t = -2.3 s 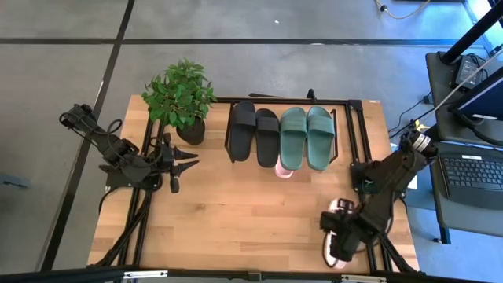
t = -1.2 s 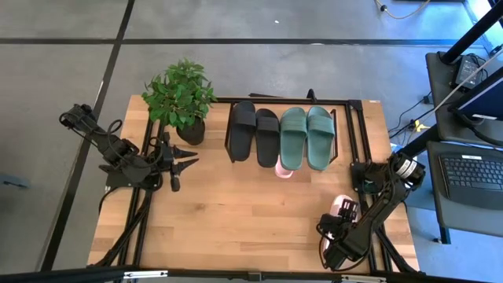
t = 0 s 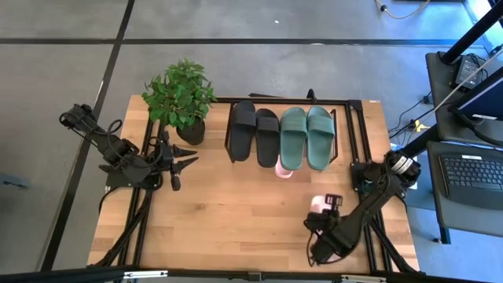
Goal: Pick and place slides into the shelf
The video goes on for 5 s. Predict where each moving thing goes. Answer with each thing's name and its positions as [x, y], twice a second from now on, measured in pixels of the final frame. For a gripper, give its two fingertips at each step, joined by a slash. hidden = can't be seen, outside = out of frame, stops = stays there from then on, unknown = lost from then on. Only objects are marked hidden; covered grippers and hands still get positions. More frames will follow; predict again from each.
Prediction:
pink slide sandal: [326, 228] [314, 205] [305, 194] [304, 193] [304, 193] [304, 192] [304, 192] [305, 187] [308, 175] [309, 165] [310, 160]
robot's right gripper: [326, 215]/[326, 215] [313, 194]/[313, 194] [303, 185]/[303, 184] [301, 188]/[304, 179] [302, 188]/[306, 176] [302, 239]/[301, 226] [304, 244]/[304, 232] [302, 239]/[302, 227] [299, 220]/[303, 208] [300, 205]/[305, 194] [298, 193]/[303, 183]

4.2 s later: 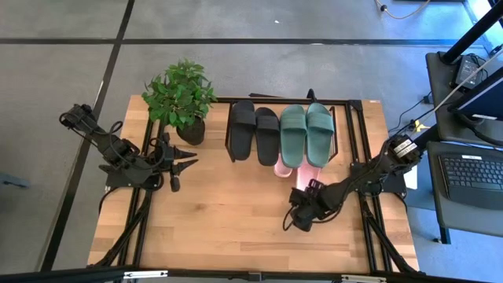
pink slide sandal: [309, 168] [310, 163] [310, 158] [310, 155] stops
robot's left gripper: [197, 155]/[199, 159] [197, 155]/[199, 159] [197, 155]/[199, 159] [198, 155]/[199, 159] [198, 156]/[199, 160] [203, 149]/[204, 154] [193, 136]/[194, 140] [181, 130]/[182, 134] [174, 129]/[174, 133] [176, 130]/[178, 133] [184, 155]/[183, 159]
robot's right gripper: [298, 211]/[302, 200] [297, 200]/[302, 189] [297, 193]/[302, 182] [295, 201]/[300, 189] [289, 205]/[291, 192] [277, 178]/[276, 163] [305, 149]/[306, 135] [324, 129]/[327, 118] [334, 127]/[338, 116] [328, 132]/[332, 122] [325, 134]/[329, 124]

